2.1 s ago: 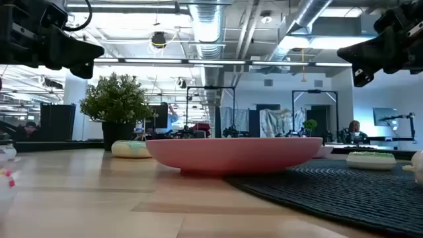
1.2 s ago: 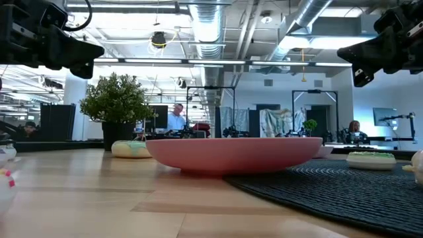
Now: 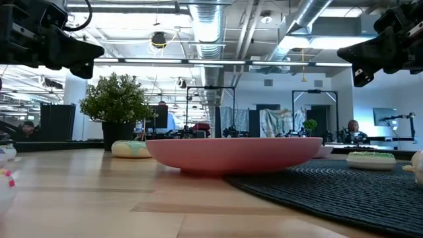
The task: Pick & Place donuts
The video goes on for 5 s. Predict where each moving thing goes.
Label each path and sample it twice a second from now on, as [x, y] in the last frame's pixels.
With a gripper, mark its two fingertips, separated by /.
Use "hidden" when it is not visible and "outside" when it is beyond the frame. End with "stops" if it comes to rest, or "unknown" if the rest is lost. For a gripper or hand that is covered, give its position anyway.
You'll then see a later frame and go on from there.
robot's left gripper: [102, 52]/[102, 52] [106, 53]/[106, 53] [107, 33]/[107, 31] [143, 22]/outside [189, 61]/[203, 46] [189, 116]/[203, 116] [178, 133]/[193, 133] [176, 147]/[191, 148] [175, 147]/[189, 149] [177, 147]/[186, 149] [180, 146]/[188, 147]

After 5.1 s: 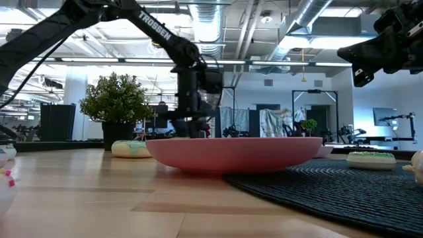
small tan donut: [186, 142] [233, 119] [268, 119] [275, 134] [271, 138] hidden hidden hidden hidden hidden hidden
robot's left gripper: [185, 143]/[193, 143] [253, 109]/[262, 106] [270, 123]/[279, 119] [279, 129]/[288, 126] [268, 134]/[280, 131] [268, 98]/[277, 92] [270, 38]/[271, 38] outside outside outside outside
robot's right gripper: [338, 54]/[338, 54] [338, 54]/[338, 54] [338, 54]/[338, 54] [338, 54]/[338, 54] [338, 54]/[338, 54] [338, 54]/[338, 54] [338, 54]/[338, 54] [338, 53]/[338, 53] [329, 22]/[329, 22] [293, 37]/[293, 37] [347, 72]/[350, 74]

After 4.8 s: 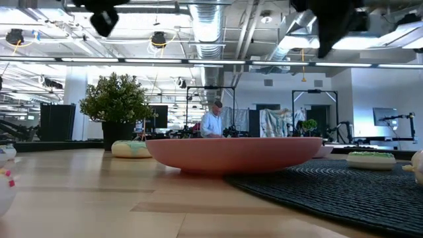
green frosted donut: [371, 161] [371, 161] [371, 161] [369, 161] [338, 152] [289, 139] [241, 125] hidden hidden hidden hidden
robot's left gripper: outside outside [124, 10]/[124, 10] [128, 11]/[128, 11] [128, 11]/[128, 11] [125, 17]/[125, 17] [123, 20]/[123, 20] [123, 20]/[123, 20] [133, 46]/[134, 34] [153, 71]/[162, 57] [143, 112]/[160, 108]
robot's right gripper: [323, 58]/[323, 58] [355, 99]/[367, 98] [355, 145]/[378, 143] [361, 163]/[378, 162] [361, 143]/[373, 144] [254, 92]/[266, 105] [237, 122]/[251, 128] [241, 123]/[259, 130] [291, 70]/[298, 79] [398, 74]/[400, 81] [422, 80]/[421, 85]

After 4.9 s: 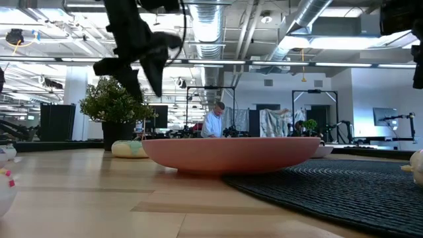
light blue frosted donut: [133, 149] [133, 149] [133, 149] [133, 149] [133, 149] [135, 149] [191, 116] [272, 108] [269, 136] [265, 138] [263, 138]
robot's left gripper: [143, 104]/[159, 99] [137, 141]/[156, 141] [139, 140]/[158, 141] [132, 148]/[152, 149] [134, 148]/[152, 148] [143, 148]/[153, 148] [196, 112]/[203, 110] [274, 103]/[280, 99] [270, 133]/[276, 132] [266, 131]/[272, 131] [261, 131]/[272, 130]
robot's right gripper: [419, 81]/[419, 87] outside outside outside outside outside [420, 69]/[418, 76] [397, 74]/[399, 80] stops

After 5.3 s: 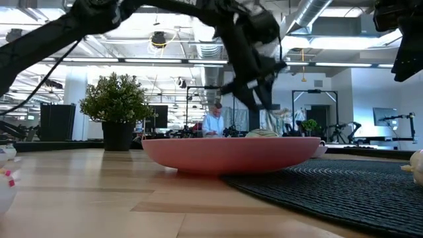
cream donut: hidden hidden hidden hidden hidden hidden hidden hidden hidden [318, 70] [284, 130]
robot's left gripper: [258, 112]/[270, 109] [253, 64]/[254, 64] [260, 53]/[260, 53] [173, 40]/[173, 40] [99, 7]/[99, 7] [101, 11]/[101, 11] [110, 14]/[110, 14] [114, 14]/[114, 14] stops
robot's right gripper: [396, 74]/[398, 80] [394, 70]/[395, 77] [339, 36]/[342, 46] [331, 41]/[337, 47] outside outside outside outside outside [261, 58]/[276, 74] [272, 127]/[294, 137]

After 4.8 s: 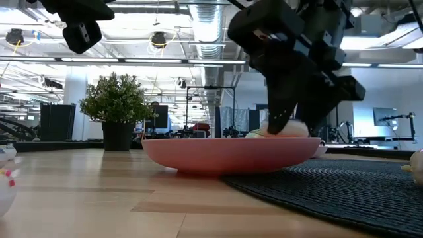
small white donut: [2, 153] [2, 153] [2, 153] [2, 153] [2, 153] [2, 153] [2, 153] [5, 153] [5, 153] [88, 103] [189, 101]
robot's left gripper: [114, 16]/[114, 16] [118, 24]/[118, 23] [104, 67]/[102, 48] [37, 113]/[42, 105] [15, 137]/[7, 137] [11, 142]/[2, 143] [1, 147]/outside outside outside [55, 123]/[58, 117] [198, 103]/[210, 93]
robot's right gripper: [276, 130]/[294, 139] [271, 120]/[297, 132] [303, 59]/[322, 76] [328, 43]/[346, 56] [330, 61]/[349, 71] [330, 62]/[350, 71] [331, 62]/[351, 71] [331, 62]/[351, 71] [331, 62]/[351, 71] [354, 39]/[366, 48] [391, 66]/[400, 78]

